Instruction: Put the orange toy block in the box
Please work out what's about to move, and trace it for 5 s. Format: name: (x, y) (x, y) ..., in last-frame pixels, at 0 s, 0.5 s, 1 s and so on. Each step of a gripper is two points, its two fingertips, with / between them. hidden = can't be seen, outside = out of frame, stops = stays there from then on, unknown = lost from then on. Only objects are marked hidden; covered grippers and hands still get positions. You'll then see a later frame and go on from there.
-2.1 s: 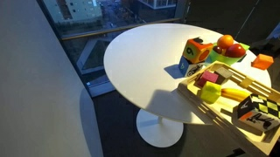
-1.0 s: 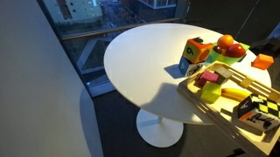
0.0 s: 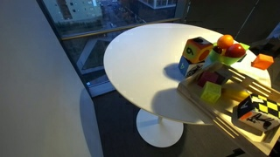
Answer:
black robot gripper: outside outside outside outside outside outside outside (267, 51)/(278, 59) (260, 54)/(273, 63) (260, 54)/(269, 61) (263, 53)/(268, 58)

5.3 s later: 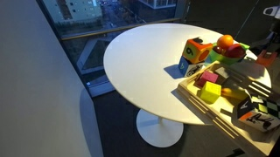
orange toy block: (266, 58) (269, 55) (273, 53) (274, 50) (267, 45) (266, 46) (264, 47) (261, 55) (251, 74) (247, 87) (249, 88)
black robot gripper: (265, 52)/(268, 57) (269, 49)/(272, 54) (273, 45)/(277, 51) (274, 42)/(278, 47) (267, 38)/(272, 43) (266, 38)/(270, 44) (265, 39)/(269, 45) (261, 47)/(265, 54) (257, 50)/(267, 60) outside outside

